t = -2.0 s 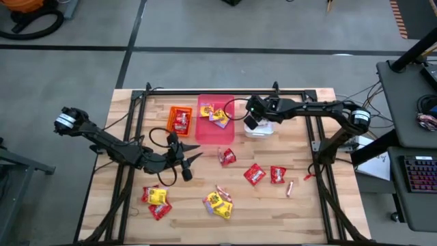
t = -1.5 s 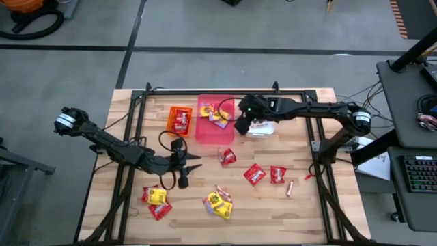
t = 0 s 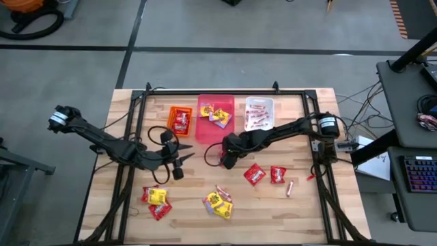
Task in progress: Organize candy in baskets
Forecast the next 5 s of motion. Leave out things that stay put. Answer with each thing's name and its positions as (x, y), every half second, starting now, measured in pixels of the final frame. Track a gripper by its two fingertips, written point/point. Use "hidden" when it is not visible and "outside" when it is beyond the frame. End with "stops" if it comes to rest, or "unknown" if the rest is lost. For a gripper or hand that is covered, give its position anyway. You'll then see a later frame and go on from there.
red candy packet: (227, 158) (225, 157) (222, 157) (217, 155) (209, 153) (203, 150) (203, 149) (207, 152) (215, 158) stops
robot's left gripper: (193, 147)/(194, 152) (195, 147)/(197, 153) (197, 154)/(198, 159) (196, 153)/(198, 159) (197, 155)/(198, 162) (199, 151)/(201, 157) (198, 150)/(198, 150) (194, 145)/(194, 145) (192, 156)/(192, 157) (196, 164)/(196, 165) (198, 165)/(198, 167)
robot's right gripper: (228, 157)/(234, 152) (227, 156)/(230, 153) (228, 157)/(228, 157) (213, 154)/(213, 154) (208, 150)/(208, 150) (208, 151)/(208, 150) (208, 151)/(208, 151) (208, 152)/(208, 152) (211, 153)/(211, 153) (219, 163)/(220, 162) (218, 165)/(219, 158)

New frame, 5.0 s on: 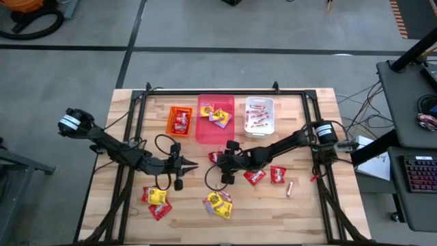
red candy packet: (216, 159) (216, 159) (214, 159) (212, 160) (212, 159) (212, 155) (200, 138) (198, 146) (198, 145) (199, 144) (199, 140)
robot's left gripper: (198, 165)/(198, 167) (198, 164)/(199, 165) (199, 155)/(201, 163) (207, 158)/(209, 166) (213, 158)/(214, 162) (211, 153)/(211, 153) (196, 137)/(197, 138) (194, 146)/(194, 146) (195, 148)/(195, 148) (194, 143)/(194, 143) (193, 140)/(193, 140)
robot's right gripper: (218, 165)/(219, 158) (219, 162)/(219, 162) (218, 162)/(218, 162) (217, 162)/(217, 162) (218, 162)/(218, 162) (218, 158)/(217, 154) (216, 151)/(218, 144) (200, 158)/(201, 152) (198, 151)/(199, 147) stops

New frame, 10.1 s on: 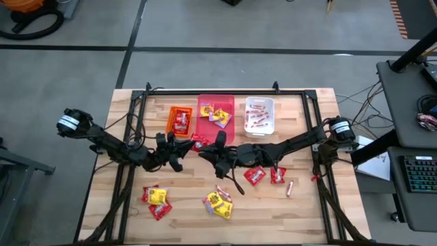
red candy packet: (199, 143) (200, 143) (201, 143) (193, 135) (185, 127) (188, 123) (186, 120) (181, 119) stops
robot's left gripper: (195, 141)/(195, 141) (196, 142)/(196, 142) (197, 141)/(197, 141) (196, 141)/(196, 141) (186, 128)/(186, 128) (183, 117)/(183, 117) (187, 119)/(187, 119) (177, 112)/(177, 112) (179, 112)/(180, 112) (175, 113)/(180, 115) (172, 111)/(178, 114)
robot's right gripper: (199, 154)/(198, 149) (198, 149)/(198, 146) (200, 152)/(200, 152) (203, 151)/(203, 151) (211, 145)/(211, 145) stops

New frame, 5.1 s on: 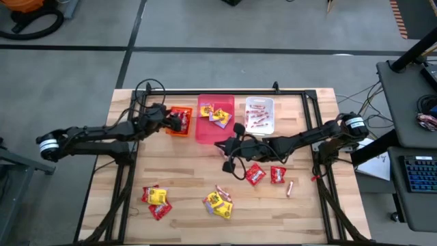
robot's left gripper: (172, 111)/(178, 113) (179, 116)/(183, 119) (186, 128)/(188, 134) (189, 138)/(190, 145) (190, 139)/(192, 145) (190, 137)/(192, 144) stops
robot's right gripper: (215, 143)/(215, 143) (217, 149)/(217, 149) (226, 158)/(227, 158) (227, 161)/(228, 160) (227, 159)/(228, 158) (227, 164)/(227, 162) (225, 172)/(225, 171) (217, 172)/(217, 168) (224, 162)/(227, 158) (224, 160)/(228, 155) (224, 160)/(226, 158)

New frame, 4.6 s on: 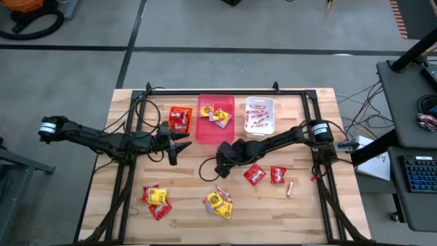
pink and white candy roll: hidden hidden hidden (221, 156) hidden hidden (254, 113) (256, 115) hidden hidden hidden
robot's left gripper: (189, 135)/(192, 142) (189, 135)/(192, 141) (189, 134)/(192, 141) (189, 134)/(191, 141) (189, 134)/(192, 141) (189, 134)/(192, 140) (189, 134)/(192, 140) (191, 143)/(192, 150) (188, 163)/(190, 167) (184, 180)/(187, 185) (164, 186)/(170, 191)
robot's right gripper: (223, 160)/(227, 155) (225, 159)/(226, 159) (226, 163)/(226, 162) (226, 162)/(226, 161) (262, 119)/(262, 119) (262, 117)/(262, 117) (261, 113)/(262, 110) (253, 118)/(256, 113) (247, 135)/(248, 130) (241, 137)/(242, 132) (240, 137)/(240, 132)

